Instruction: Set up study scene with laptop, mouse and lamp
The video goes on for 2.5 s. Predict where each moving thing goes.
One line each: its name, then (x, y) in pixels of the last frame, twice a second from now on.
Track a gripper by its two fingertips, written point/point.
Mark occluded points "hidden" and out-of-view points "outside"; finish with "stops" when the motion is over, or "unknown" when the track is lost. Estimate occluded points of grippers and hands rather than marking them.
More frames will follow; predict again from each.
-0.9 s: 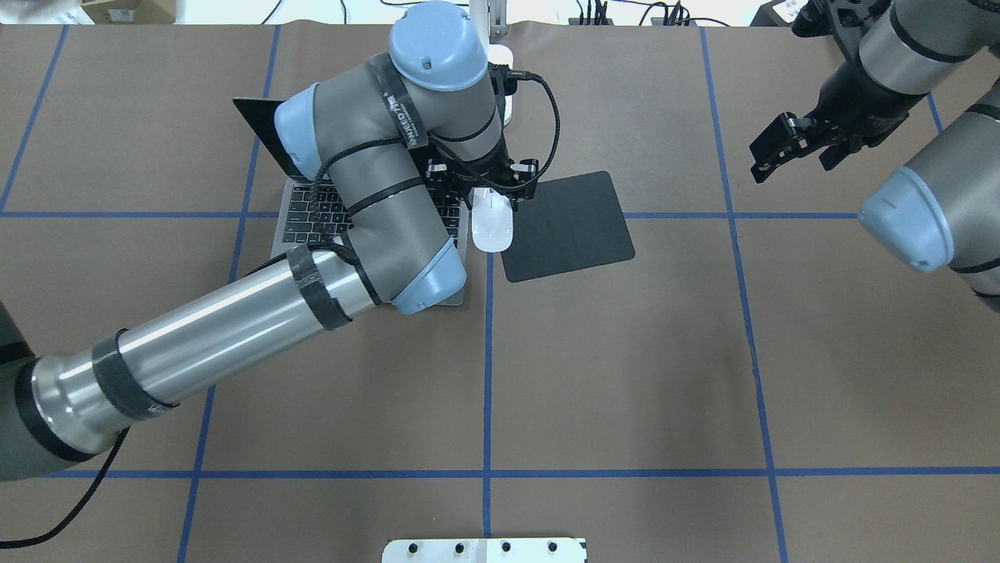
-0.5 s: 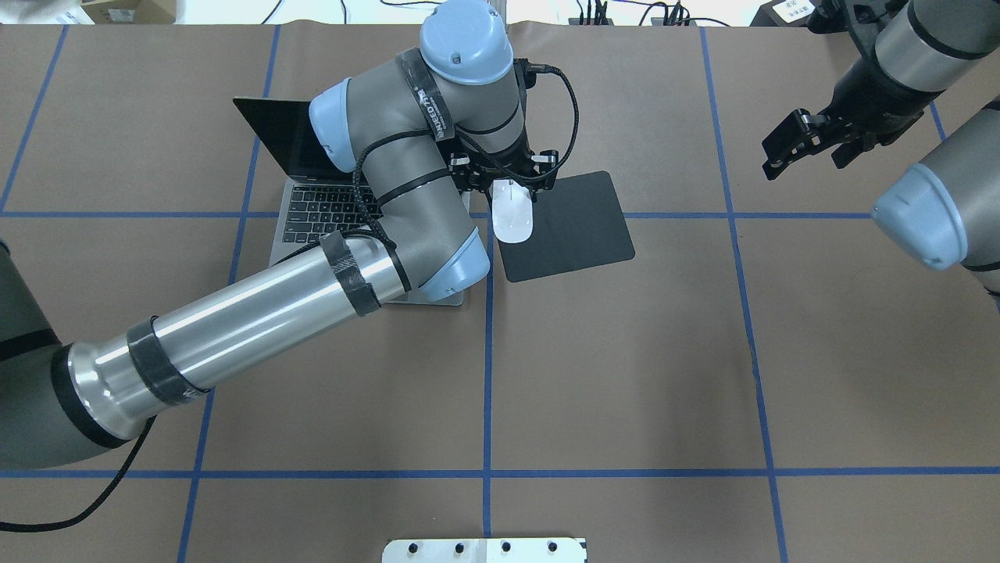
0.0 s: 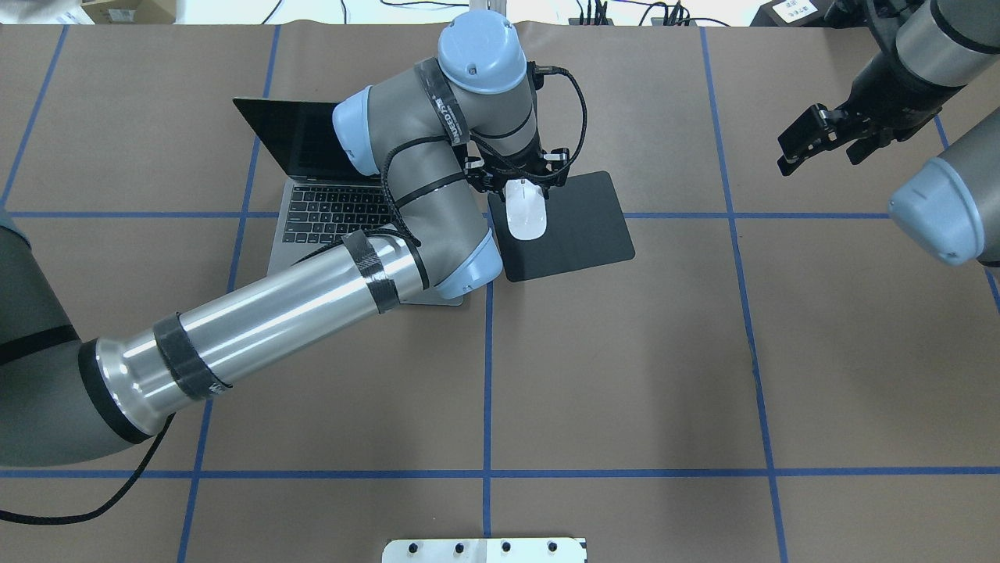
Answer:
robot's left gripper: (508, 197)/(544, 194) (499, 197)/(555, 193) (473, 216)/(529, 213) (364, 228)/(425, 236) (154, 171)/(211, 193) outside
robot's right gripper: (786, 169)/(849, 159) (789, 169)/(852, 159) (798, 152)/(862, 145) (913, 136)/(983, 127) outside outside

